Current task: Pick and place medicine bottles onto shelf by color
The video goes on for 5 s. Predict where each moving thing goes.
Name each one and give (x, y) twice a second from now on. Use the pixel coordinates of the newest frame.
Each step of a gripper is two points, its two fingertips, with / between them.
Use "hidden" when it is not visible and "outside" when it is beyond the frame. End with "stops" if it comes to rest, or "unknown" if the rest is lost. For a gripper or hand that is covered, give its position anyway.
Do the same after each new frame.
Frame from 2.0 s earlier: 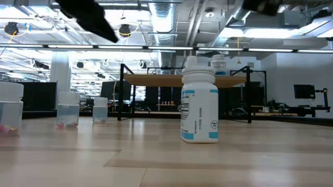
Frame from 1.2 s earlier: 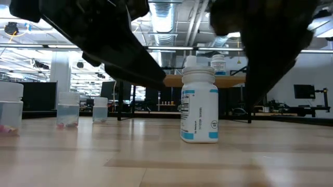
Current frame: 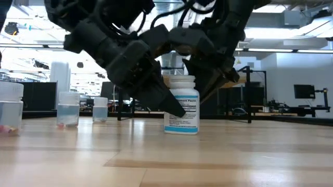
white melatonin bottle with blue label: (182, 105) (193, 106) (204, 106) (212, 107) (210, 107) (204, 107) (195, 107) (185, 108) stops
robot's left gripper: (181, 113)/(183, 115) (180, 115)/(183, 117) (183, 109)/(189, 110) (196, 92)/(203, 91) (174, 60)/(179, 60) (124, 26)/(123, 20) (105, 14)/(103, 8) (100, 21)/(97, 18) (94, 25)/(94, 25) (91, 27)/(91, 27) (90, 27)/(90, 28)
robot's right gripper: (187, 108)/(190, 109) (212, 103)/(215, 103) (227, 75)/(229, 76) (242, 66)/(244, 68) (249, 65)/(251, 67) (229, 107)/(232, 107) (200, 116)/(205, 116) (163, 95)/(166, 98) (180, 75)/(183, 77) (181, 102)/(184, 103) (192, 109)/(195, 109)

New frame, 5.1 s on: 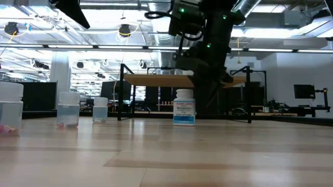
robot's right gripper: (197, 111)/(200, 111) (224, 66)/(226, 66) (227, 45)/(229, 45) (218, 45)/(219, 46) (190, 49)/(197, 51) (182, 79)/(189, 77) (187, 58)/(195, 60) (187, 61)/(195, 62) (188, 64)/(197, 65) stops

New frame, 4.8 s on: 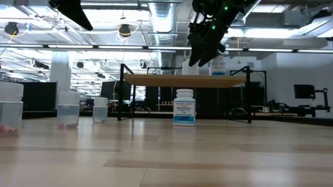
white melatonin bottle with blue label: (184, 108) (184, 108) (184, 108) (184, 108) (185, 106) (189, 100) (193, 94) (199, 87) (209, 77) (219, 67) (223, 64)
robot's right gripper: (189, 66)/(199, 66) (187, 64)/(197, 65) (196, 66)/(204, 68) (184, 84)/(191, 84) (177, 86)/(185, 87) (178, 100)/(185, 98) (181, 99)/(185, 99) (205, 62)/(207, 64) (217, 45)/(218, 46) (221, 58)/(222, 58) (220, 57)/(221, 58)

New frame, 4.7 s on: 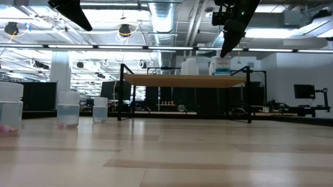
robot's left gripper: (90, 30)/(91, 30) (90, 30)/(91, 30) (90, 31)/(91, 31) (90, 30)/(91, 31) (90, 30)/(92, 30) (90, 30)/(91, 30) (101, 22)/(103, 21) (145, 12)/(150, 8) (167, 45)/(171, 44) (169, 45)/(172, 45) (167, 52)/(168, 52)
robot's right gripper: (220, 57)/(222, 58) (219, 55)/(219, 55) (222, 41)/(222, 43) (233, 43)/(232, 47) (227, 56)/(226, 58) (226, 60)/(226, 61) (244, 56)/(240, 58) (256, 31)/(251, 36) (268, 18)/(262, 26) (273, 19)/(265, 26) (277, 21)/(270, 28)

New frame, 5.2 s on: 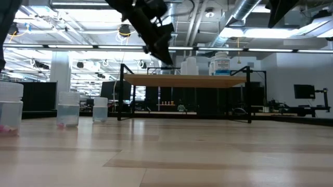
small clear bottle with white cap: (100, 110) (100, 110) (100, 110) (100, 110) (100, 110) (100, 110) (100, 110) (100, 110) (100, 110) (101, 105) (124, 74)
robot's left gripper: (169, 64)/(171, 64) (177, 69)/(180, 69) (179, 69)/(182, 69) (174, 56)/(176, 56) (150, 43)/(149, 41) (120, 42)/(119, 39) (97, 68)/(94, 63) (104, 89)/(99, 91) (106, 106)/(100, 111) (103, 107)/(100, 110) (128, 73)/(126, 73)

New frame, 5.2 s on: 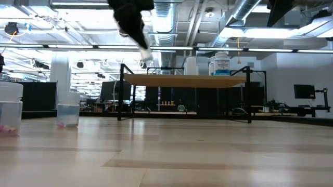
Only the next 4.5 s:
small clear bottle with white cap: (144, 49) (150, 55) (149, 68) stops
robot's left gripper: (146, 50)/(145, 50) (151, 55)/(152, 54) (150, 69)/(151, 68) (148, 69)/(151, 68) (156, 65)/(158, 65) (158, 47)/(154, 42) (131, 50)/(125, 40) (94, 57)/(82, 45) (100, 81)/(91, 76) (85, 85)/(68, 80)

